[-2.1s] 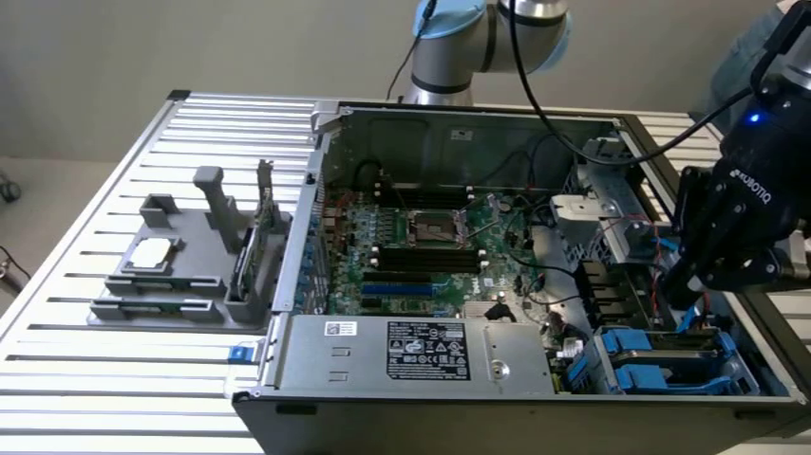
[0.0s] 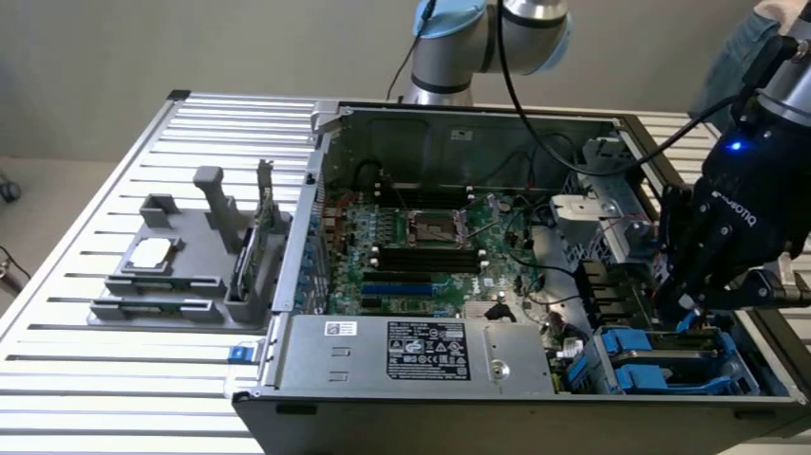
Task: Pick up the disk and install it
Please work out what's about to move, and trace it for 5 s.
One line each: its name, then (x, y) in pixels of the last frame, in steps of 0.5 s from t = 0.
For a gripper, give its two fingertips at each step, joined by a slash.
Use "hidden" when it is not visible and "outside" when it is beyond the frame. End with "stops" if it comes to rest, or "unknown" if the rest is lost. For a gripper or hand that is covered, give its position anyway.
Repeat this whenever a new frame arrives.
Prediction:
gripper: (660, 321)/(656, 315) (661, 326)/(657, 320) (664, 332)/(661, 326) stops

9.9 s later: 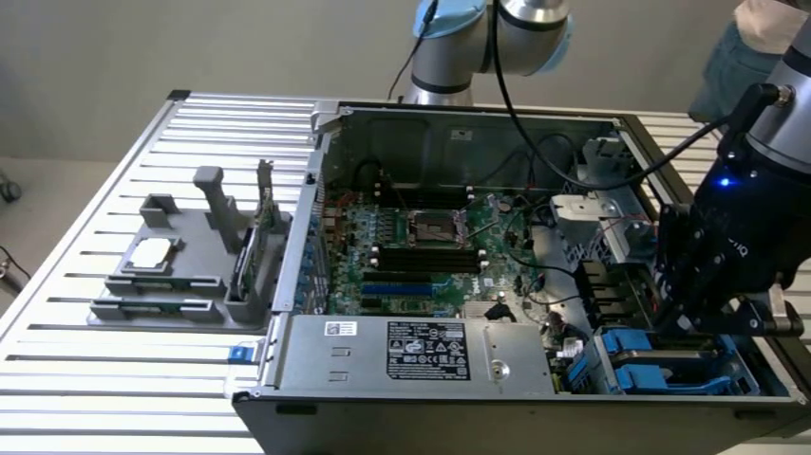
gripper: (660, 337)/(657, 331) (661, 339)/(658, 333) (662, 342)/(659, 335) (663, 343)/(660, 337) (663, 344)/(660, 337) (665, 344)/(660, 336) (675, 341)/(666, 326) (680, 339)/(671, 324) (666, 337)/(660, 327) (651, 332)/(651, 331) (648, 332)/(648, 331)

